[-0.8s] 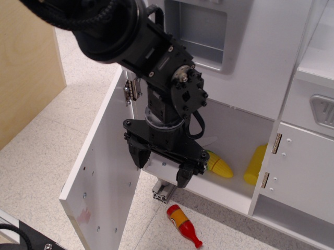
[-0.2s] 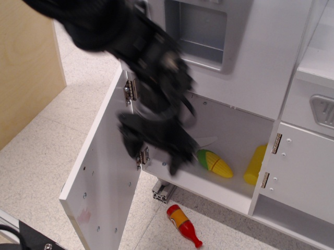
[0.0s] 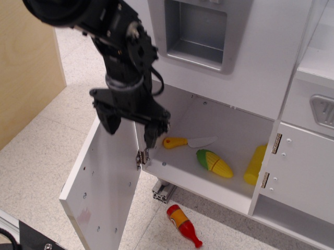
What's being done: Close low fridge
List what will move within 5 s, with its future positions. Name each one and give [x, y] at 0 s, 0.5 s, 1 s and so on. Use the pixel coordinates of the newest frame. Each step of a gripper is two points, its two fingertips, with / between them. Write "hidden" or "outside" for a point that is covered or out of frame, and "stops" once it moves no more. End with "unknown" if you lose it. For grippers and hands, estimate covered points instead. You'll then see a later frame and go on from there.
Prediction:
white lower fridge door: [105, 180] [105, 180] [105, 180] [118, 181] [137, 177] [157, 173] [169, 171] [169, 171] [174, 168] [185, 159] [192, 150]
black robot gripper: [112, 134]/[150, 148] [104, 116]/[141, 128] [97, 113]/[134, 122] [103, 118]/[141, 127] [108, 122]/[147, 132] [114, 126]/[153, 137] [120, 138]/[158, 150] [127, 163]/[164, 175] [139, 176]/[175, 186] [156, 169]/[192, 176] [168, 162]/[202, 165]

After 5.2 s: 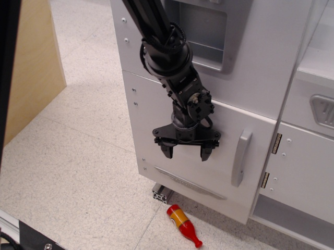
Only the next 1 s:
black robot gripper: [170, 158]/[204, 161] [170, 162]/[204, 164] [160, 170]/[196, 176]

